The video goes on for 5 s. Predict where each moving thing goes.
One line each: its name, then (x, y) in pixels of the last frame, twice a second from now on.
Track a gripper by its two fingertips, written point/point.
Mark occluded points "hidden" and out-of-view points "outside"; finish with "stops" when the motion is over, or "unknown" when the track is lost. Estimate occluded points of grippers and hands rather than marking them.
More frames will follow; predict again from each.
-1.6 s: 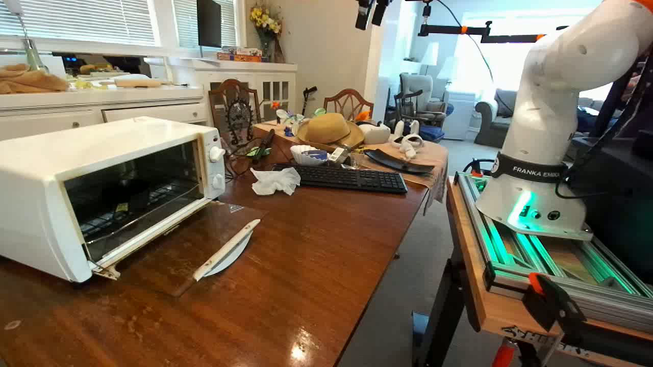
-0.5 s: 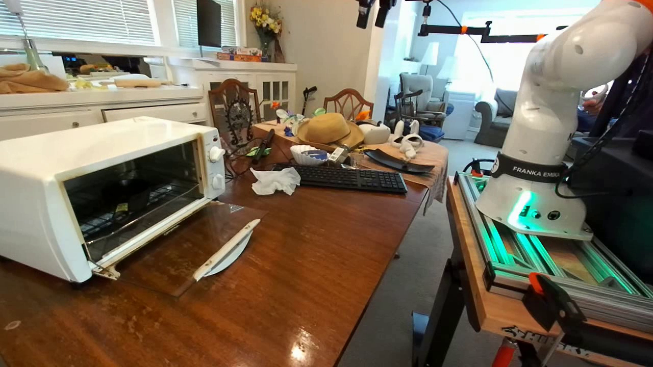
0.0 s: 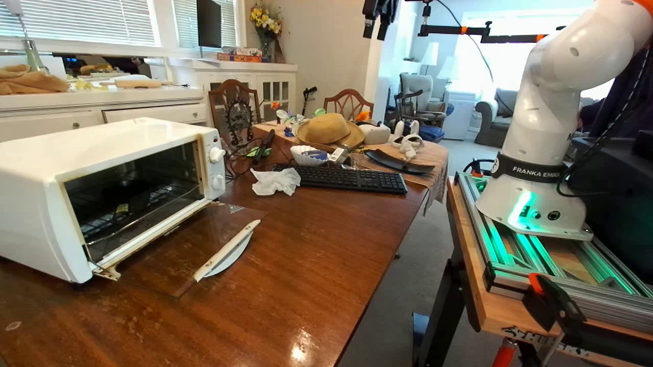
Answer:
gripper: (380, 40)/(368, 39) (381, 60)/(367, 62) (378, 63)/(364, 65) (380, 77)/(366, 81) (386, 109)/(374, 114) (385, 128)/(373, 133) (385, 126)/(372, 132) (376, 145)/(365, 153) (372, 151)/(361, 160) (369, 150)/(357, 158) (365, 152)/(353, 159)

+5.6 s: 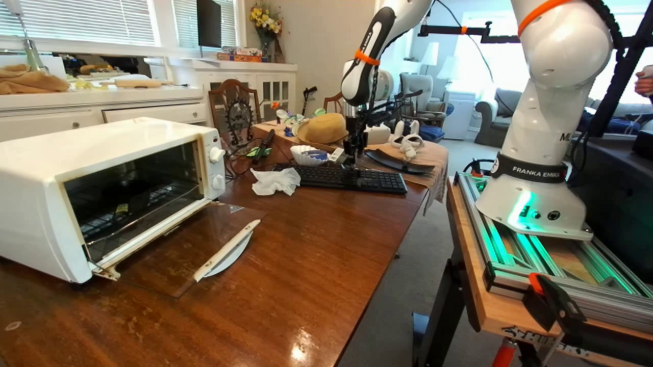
small clear glass: (350, 161) (356, 162) (358, 159) (350, 158) (338, 161) (320, 164) (297, 167) (281, 174) (267, 174) (244, 133) (227, 97)
gripper: (360, 159)/(353, 163) (363, 160)/(359, 166) (364, 153)/(363, 161) (344, 152)/(346, 160) (332, 159)/(335, 166) (326, 159)/(329, 165) (292, 161)/(299, 168) (277, 168)/(284, 175) (266, 177)/(273, 185) (238, 133)/(248, 143) (216, 75)/(223, 85)

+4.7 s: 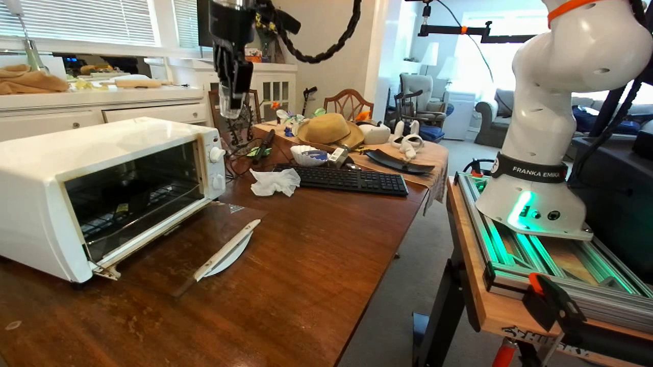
small clear glass: (231, 104) (224, 90) (210, 65) (183, 66) (160, 88) (157, 100) (165, 111) (172, 114) stops
gripper: (226, 98)/(235, 108) (217, 79)/(224, 89) (206, 62)/(212, 69) (184, 62)/(188, 67) (158, 88)/(159, 94) (158, 97)/(155, 103) (169, 108)/(163, 114) (175, 114)/(170, 121) (179, 113)/(172, 121) (178, 108)/(169, 119) (158, 77)/(148, 87)

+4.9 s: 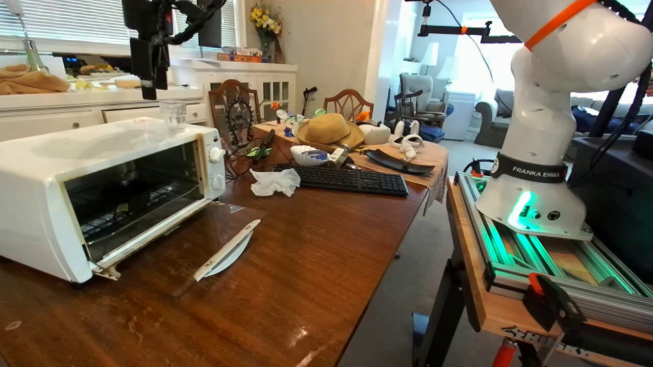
gripper: (162, 89)/(152, 99) (144, 44)/(135, 60) (143, 40)/(134, 56) (163, 78)/(153, 95) (194, 101)/(185, 119) (216, 103)/(206, 118) (217, 119)/(210, 134) (215, 109)/(207, 124) (201, 103)/(190, 117) (186, 102)/(174, 115) (175, 112)/(166, 122)

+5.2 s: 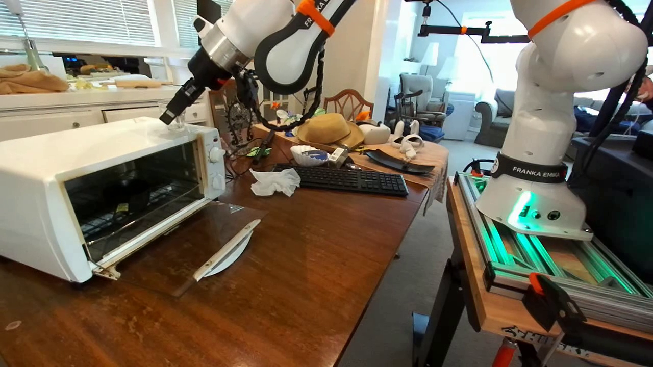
small clear glass: (173, 115) (176, 118) (210, 131) (245, 146) (251, 160) (248, 167) (232, 173) (215, 179) (200, 183) (192, 180) (190, 177)
gripper: (172, 114)/(164, 122) (173, 115)/(166, 124) (208, 128)/(204, 137) (242, 142)/(241, 152) (247, 157)/(247, 167) (244, 163)/(245, 174) (234, 169)/(235, 182) (215, 174)/(215, 190) (194, 178)/(192, 195) (183, 177)/(181, 194) (186, 171)/(181, 187)

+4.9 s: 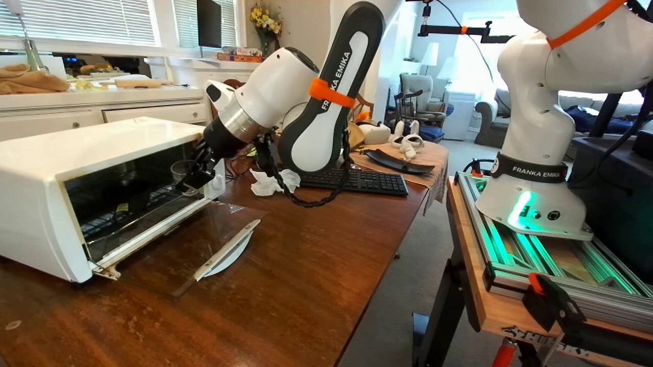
small clear glass: (187, 177) (197, 176) (201, 178) (201, 178) (201, 178) (201, 178) (199, 178) (189, 177) (187, 176) (183, 176) (174, 179)
gripper: (184, 173)/(180, 189) (195, 171)/(190, 186) (198, 173)/(193, 187) (198, 173)/(192, 188) (198, 173)/(192, 188) (198, 173)/(192, 188) (198, 174)/(192, 188) (186, 173)/(178, 186) (185, 172)/(177, 185) (183, 172)/(174, 184) (174, 175)/(164, 187)

